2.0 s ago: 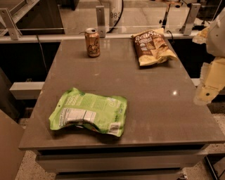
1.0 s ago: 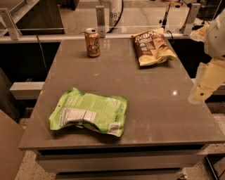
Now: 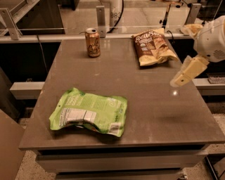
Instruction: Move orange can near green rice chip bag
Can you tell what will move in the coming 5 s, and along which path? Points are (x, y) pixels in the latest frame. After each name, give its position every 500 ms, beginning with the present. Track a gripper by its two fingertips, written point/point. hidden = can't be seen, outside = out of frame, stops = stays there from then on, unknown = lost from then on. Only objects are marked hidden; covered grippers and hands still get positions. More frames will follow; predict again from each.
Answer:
robot gripper: (173, 84)/(182, 30) (167, 83)/(181, 29) (157, 79)/(171, 29) (143, 74)/(157, 29) (131, 70)/(144, 29) (123, 66)/(137, 30) (122, 65)/(136, 30) (116, 62)/(131, 28) (110, 59)/(126, 26) (105, 56)/(120, 25) (100, 54)/(115, 25)

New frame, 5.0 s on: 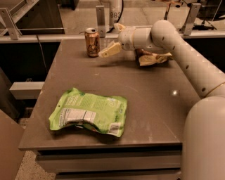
orange can: (92, 43) (92, 43) (92, 43) (92, 42) (92, 41) (91, 38) (90, 35) (86, 28) (84, 26) (75, 30) (65, 35)
robot gripper: (100, 54)/(115, 25) (96, 53)/(110, 24) (91, 52)/(104, 23) (86, 49)/(97, 22) (84, 43)/(92, 24) (84, 38)/(90, 25) (82, 34)/(88, 21) (77, 28)/(83, 12) (75, 25)/(82, 9) (66, 31)/(72, 12) (55, 37)/(61, 16)

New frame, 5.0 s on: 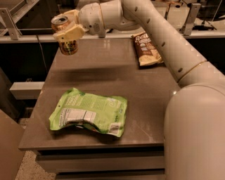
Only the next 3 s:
orange can: (65, 35) (64, 44) (63, 52) (65, 58) (73, 63) (84, 68) (94, 73)
robot gripper: (55, 37)/(61, 16) (53, 45)/(59, 24) (51, 54)/(57, 32) (54, 60)/(60, 38) (59, 66)/(67, 39) (67, 72)/(75, 37) (74, 78)/(84, 35)

